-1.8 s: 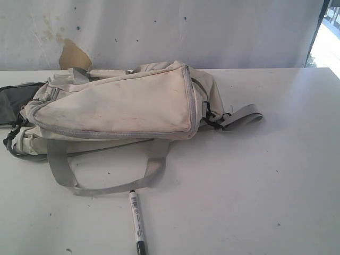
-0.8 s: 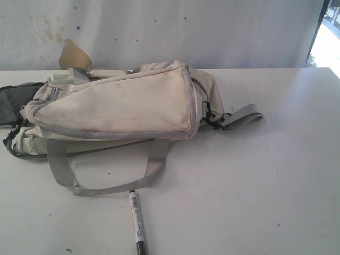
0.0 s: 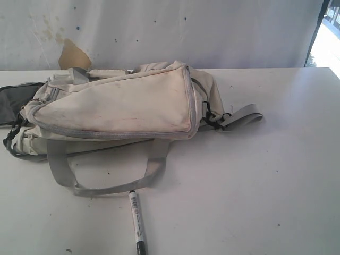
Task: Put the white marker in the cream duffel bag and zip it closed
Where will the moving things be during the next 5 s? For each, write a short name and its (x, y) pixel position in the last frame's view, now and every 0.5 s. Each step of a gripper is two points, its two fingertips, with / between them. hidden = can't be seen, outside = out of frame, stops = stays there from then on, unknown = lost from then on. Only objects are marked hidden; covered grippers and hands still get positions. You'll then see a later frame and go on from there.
robot's left gripper: outside outside outside/(3, 101) (11, 105)/(29, 105) (15, 95)/(28, 106) (28, 113)/(38, 123) (25, 94)/(32, 100) (28, 101)/(36, 103) (21, 104)/(32, 100) (19, 104)/(30, 99) (38, 102)/(47, 101)
robot's right gripper: outside (302, 132)/(320, 134) (296, 135)/(314, 137) (294, 141)/(312, 143) (293, 147)/(311, 149) (294, 145)/(311, 147) (292, 143)/(309, 146) (236, 132)/(250, 135) (139, 99)/(159, 105) (92, 86)/(112, 93) (89, 68)/(107, 82)

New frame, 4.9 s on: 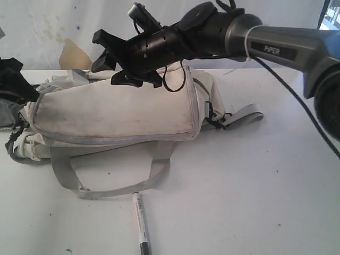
cream duffel bag: (120, 113) (121, 116) (121, 116) (121, 117) (121, 117) (121, 118) (120, 121) stops
white marker: (140, 226) (145, 231) (145, 231) (145, 231) (145, 231) (145, 233) (142, 232) stops
robot's left gripper: (30, 103)/(40, 100) (38, 111)/(48, 111) (22, 110)/(34, 110) (30, 129)/(42, 127) (36, 141)/(47, 137) (28, 143)/(41, 138) (38, 172)/(51, 164) (39, 176)/(60, 162) (34, 167)/(62, 149) (4, 137)/(32, 118) (19, 138)/(43, 115)
robot's right gripper: (91, 68)/(110, 81) (81, 77)/(102, 94) (80, 86)/(97, 97) (82, 96)/(98, 107) (84, 91)/(100, 103) (84, 93)/(100, 104) (83, 95)/(99, 105) (80, 110)/(94, 117) (89, 108)/(102, 112) (120, 110)/(133, 111) (97, 142)/(111, 139)

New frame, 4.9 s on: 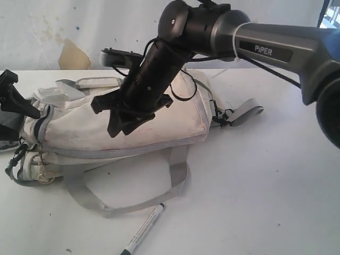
robot's left gripper: (18, 139)/(42, 116) (20, 137)/(44, 115) (20, 137)/(43, 115) (14, 138)/(39, 119) (10, 141)/(36, 123) (10, 142)/(36, 124) (31, 150)/(54, 130) (45, 142)/(46, 141) (48, 136)/(49, 135) stops
robot's right gripper: (108, 134)/(122, 132) (43, 167)/(67, 160) (14, 173)/(45, 166) (24, 178)/(52, 172) (32, 172)/(53, 168) (46, 189)/(48, 189) (41, 186)/(43, 185) (49, 187)/(51, 187) (113, 164)/(115, 163) (185, 135)/(186, 135) (228, 122)/(229, 122)

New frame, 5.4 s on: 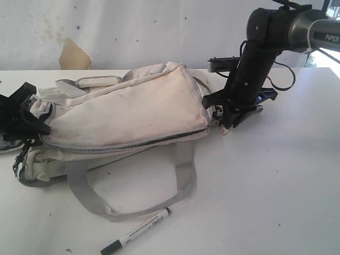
robot's left gripper: (46, 136)/(50, 133) (37, 136)/(59, 118) (11, 146)/(39, 131) (35, 157)/(52, 139) (46, 144)/(60, 126) (44, 149)/(59, 131) (54, 144)/(66, 126) (63, 138)/(70, 125) (58, 142)/(65, 129) (74, 96)/(74, 95) (73, 59)/(73, 59)
robot's right gripper: (225, 127)/(231, 126) (215, 117)/(239, 115) (222, 104)/(240, 103) (235, 109)/(254, 107) (253, 125)/(273, 121) (253, 126)/(273, 122) (253, 126)/(273, 121) (253, 125)/(273, 121) (253, 125)/(273, 121) (234, 135)/(250, 126) (186, 173)/(195, 160)

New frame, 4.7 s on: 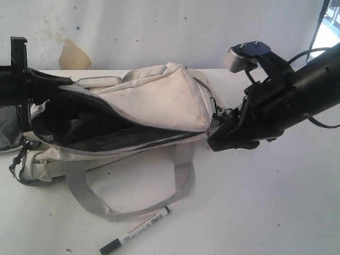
cream duffel bag: (118, 120) (115, 114) (115, 113) (115, 113) (115, 113) (115, 113) (115, 113) (115, 113) (115, 114) (117, 118) (118, 120)
white marker: (135, 230) (135, 230) (135, 230) (136, 232) (137, 233) (139, 190) (139, 133) hidden hidden hidden hidden
robot's left gripper: (74, 85)/(74, 84) (72, 48)/(72, 48) (71, 43)/(71, 42) (71, 43)/(71, 42) (71, 43)/(71, 42) (71, 43)/(71, 42) (71, 42)/(71, 42) (72, 42)/(72, 42) (73, 59)/(73, 58) (72, 71)/(72, 71) (65, 103)/(65, 102)
robot's right gripper: (212, 145)/(225, 135) (165, 198)/(175, 180) outside/(136, 227) (129, 248)/(132, 219) (136, 244)/(137, 227) (134, 239)/(134, 230) (118, 134)/(120, 126) (116, 119)/(119, 109) (89, 110)/(107, 92) (68, 200)/(88, 181) (165, 208)/(183, 189)

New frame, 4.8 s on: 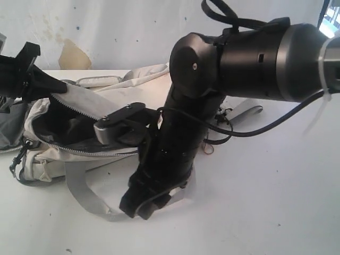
robot's left gripper: (68, 92)/(68, 91) (53, 126)/(56, 124) (27, 120)/(54, 114) (19, 98)/(48, 94) (59, 109)/(87, 109) (69, 127)/(98, 128) (71, 137)/(100, 136) (96, 127)/(125, 131) (153, 131)/(175, 128) (190, 137)/(210, 135) (195, 135)/(217, 139)
robot's right gripper: (137, 218)/(155, 198) (193, 179)/(211, 167) (218, 125)/(239, 122) (204, 113)/(223, 113) (196, 112)/(213, 115) (196, 117)/(208, 119) (199, 123)/(210, 124) (194, 99)/(196, 100) (192, 95)/(194, 95) (193, 103)/(196, 103) (193, 103)/(196, 104)

